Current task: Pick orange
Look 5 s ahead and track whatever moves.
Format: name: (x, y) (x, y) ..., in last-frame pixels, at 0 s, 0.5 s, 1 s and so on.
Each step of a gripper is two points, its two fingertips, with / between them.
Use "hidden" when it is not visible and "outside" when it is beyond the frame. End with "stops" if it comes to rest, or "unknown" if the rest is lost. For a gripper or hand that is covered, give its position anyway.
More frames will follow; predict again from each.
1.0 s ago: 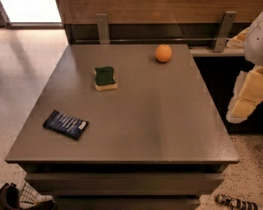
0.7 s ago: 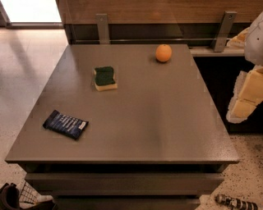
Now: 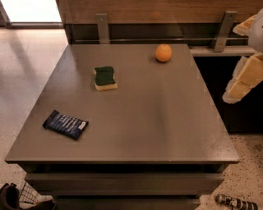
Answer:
robot gripper: (227, 100)/(234, 30) (209, 80)/(232, 21) (193, 66)/(224, 19) (183, 58)/(216, 20) (178, 57)/(212, 23) (171, 56)/(201, 28) (164, 56)/(189, 37) (161, 57)/(186, 41) (158, 59)/(181, 44) (155, 57)/(170, 46) (156, 54)/(163, 48)

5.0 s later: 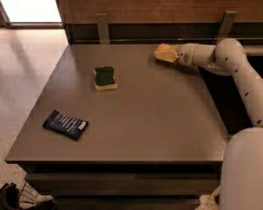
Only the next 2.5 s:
orange: (164, 52) (162, 52) (161, 51) (163, 48) (168, 41) (171, 36)
robot gripper: (156, 54)/(163, 48) (154, 54)/(161, 48) (153, 54)/(160, 47) (155, 51)/(162, 44) (159, 45)/(166, 37) (162, 41)/(169, 32)

